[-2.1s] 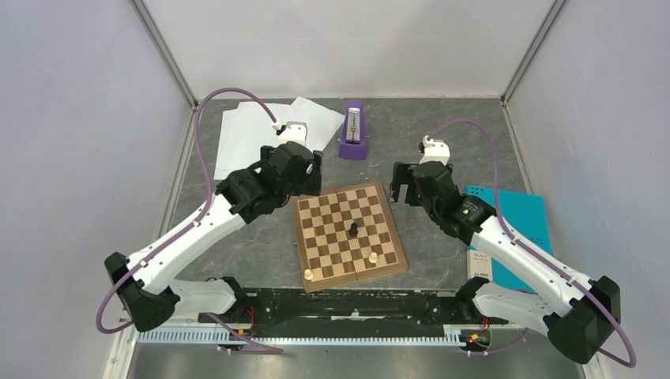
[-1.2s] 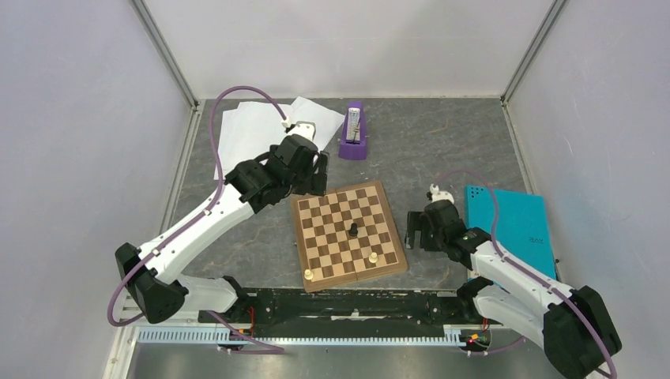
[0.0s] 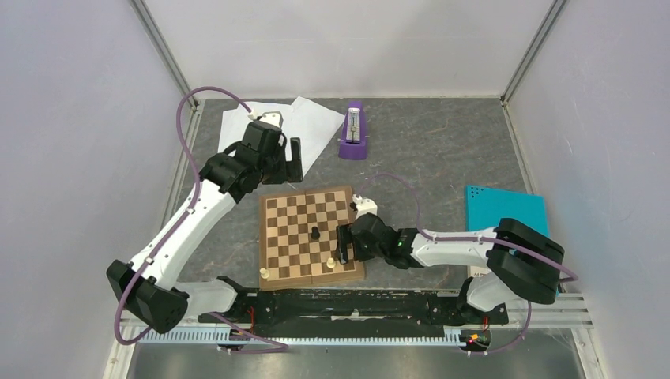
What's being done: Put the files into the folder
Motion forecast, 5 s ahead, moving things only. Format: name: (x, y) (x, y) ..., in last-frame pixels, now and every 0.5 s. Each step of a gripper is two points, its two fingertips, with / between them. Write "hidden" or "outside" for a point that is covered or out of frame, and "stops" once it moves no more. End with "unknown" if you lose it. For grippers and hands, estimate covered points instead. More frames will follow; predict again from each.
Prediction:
wooden chessboard: (311, 237) (272, 235) (228, 226) (205, 218) stops
black chess piece: (315, 232) (277, 231) (233, 222) (210, 216) hidden hidden hidden hidden hidden hidden hidden
white chess piece: (331, 263) (288, 261) (237, 253) (212, 244) stops
white chess piece: (264, 273) (231, 268) hidden hidden hidden hidden (147, 241) (147, 241) (147, 241) (147, 241) hidden
teal folder with black interior: (510, 240) (510, 240) (510, 240) (510, 240) (510, 240) (510, 240) (510, 240) (505, 238) (470, 231) (411, 226) (385, 237)
robot's left gripper: (271, 173)/(300, 171) (269, 168)/(299, 166) (262, 152)/(293, 149) (261, 155)/(292, 153) (265, 159)/(296, 157) (288, 157)/(315, 155) (306, 170)/(332, 169) (307, 171)/(333, 171) (307, 173)/(332, 173) (303, 174)/(329, 173) (317, 182)/(342, 180)
robot's right gripper: (336, 254)/(360, 248) (300, 258)/(322, 252) (250, 249)/(272, 242) (229, 243)/(251, 234) (240, 235)/(262, 224) (351, 192)/(381, 193) (467, 197)/(491, 217) (474, 203)/(492, 225) (431, 193)/(448, 211) (342, 206)/(363, 216) (368, 242)/(390, 251)

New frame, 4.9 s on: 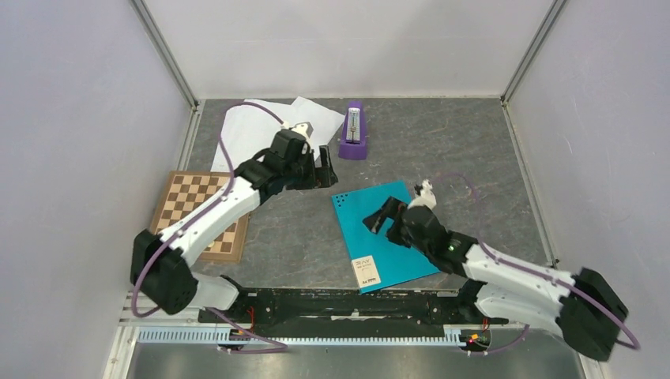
teal folder with black interior: (385, 237) (382, 238) (382, 238) (382, 238) (382, 221) (382, 215) (382, 215) (381, 215) (380, 215) (377, 214) (374, 214)
robot's left gripper: (310, 181)/(336, 179) (333, 179)/(357, 179) (334, 188)/(356, 189) (333, 190)/(356, 190) (324, 199)/(347, 200) (320, 199)/(344, 199) (331, 171)/(354, 171) (333, 176)/(355, 176) (331, 178)/(353, 179) (329, 179)/(351, 179) (321, 181)/(343, 180)
robot's right gripper: (364, 221)/(386, 231) (369, 266)/(389, 275) (368, 275)/(388, 284) (369, 282)/(390, 292) (377, 255)/(393, 269) (381, 244)/(394, 257) (380, 245)/(392, 260) (377, 251)/(392, 266) (376, 245)/(388, 260) (376, 242)/(388, 258) (375, 239)/(387, 254)

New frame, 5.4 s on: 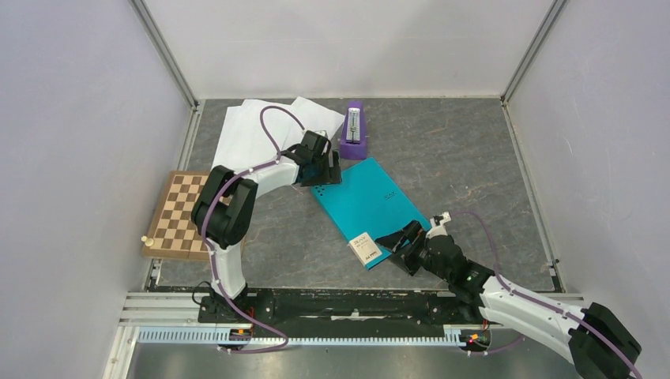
teal folder with black interior: (372, 214) (371, 212) (368, 207) (365, 197) (366, 194) (366, 196) (363, 209) (369, 222) (368, 227) (361, 229) (362, 230)
robot's left gripper: (319, 184)/(341, 182) (318, 186)/(340, 183) (313, 188)/(336, 186) (307, 192)/(330, 189) (293, 167)/(321, 161) (297, 172)/(322, 157) (306, 162)/(325, 147) (298, 187)/(298, 187) (306, 190)/(306, 190) (269, 174)/(292, 171) (320, 209)/(321, 208)
robot's right gripper: (376, 241)/(388, 256) (375, 238)/(386, 253) (382, 234)/(389, 239) (389, 237)/(389, 237) (386, 226)/(386, 226) (385, 236)/(385, 236) (371, 252)/(371, 252) (355, 273)/(374, 248) (352, 260)/(374, 235) (366, 246)/(390, 232) (369, 229)/(384, 222)

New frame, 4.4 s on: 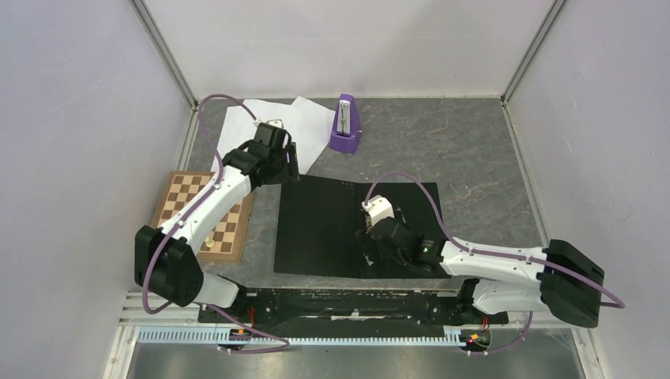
robot's left gripper: (274, 178)/(295, 176) (314, 185)/(320, 184) (314, 245)/(314, 245) (311, 243)/(311, 243) (311, 244)/(311, 244) (311, 244)/(311, 244) (311, 244)/(311, 244) (313, 242)/(313, 242) (314, 241)/(314, 241) (313, 241)/(313, 241) (298, 244)/(298, 244)
robot's right gripper: (365, 247)/(389, 232) (367, 231)/(388, 222) (368, 239)/(374, 236) (364, 238)/(367, 236) (368, 240)/(370, 239) (367, 238)/(369, 237) (367, 238)/(369, 238) (372, 238)/(373, 238) (375, 236)/(376, 236) (373, 227)/(376, 226) (372, 217)/(380, 215)

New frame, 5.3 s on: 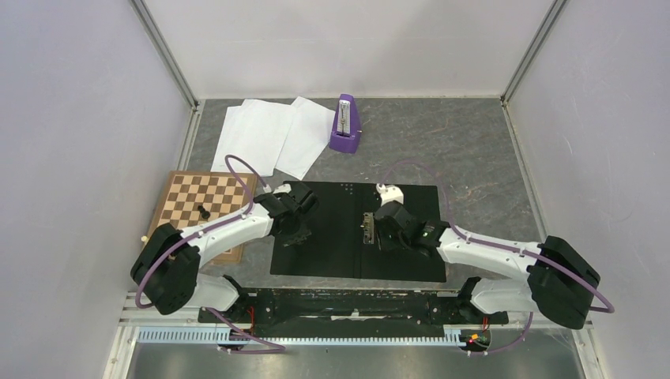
robot's left gripper: (300, 240)/(300, 240) (305, 229)/(305, 229) (307, 210)/(307, 210) (302, 184)/(306, 182) (274, 140)/(288, 130) (265, 134)/(279, 125) (261, 147)/(274, 138) (273, 151)/(286, 142) (282, 156)/(295, 147) (284, 160)/(296, 151) (273, 130)/(286, 119)
robot's right gripper: (376, 236)/(382, 235) (360, 233)/(364, 232) (357, 208)/(360, 207) (352, 200)/(358, 199) (317, 166)/(336, 164) (301, 150)/(323, 151) (297, 157)/(320, 162) (284, 151)/(304, 157) (291, 153)/(300, 156) (298, 157)/(298, 157) (300, 151)/(300, 151)

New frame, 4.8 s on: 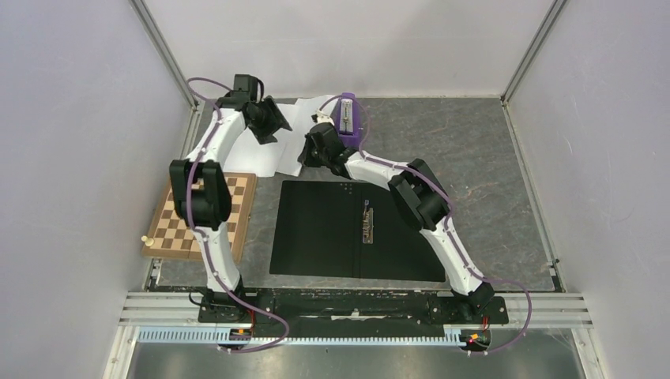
white paper sheets: (305, 133) (316, 126) (385, 207) (398, 223) (404, 224) (405, 224) (404, 223) (402, 222) (400, 225) stops
robot's left gripper: (278, 140)/(291, 130) (275, 150)/(287, 139) (301, 222)/(317, 214) (298, 229)/(314, 221) stops
robot's right gripper: (300, 158)/(300, 158) (324, 157)/(324, 157) (406, 241)/(406, 241) (426, 247)/(427, 247) (428, 251)/(428, 251) (426, 252)/(426, 252) (427, 252)/(427, 252) (423, 251)/(423, 251) (418, 253)/(418, 253) stops

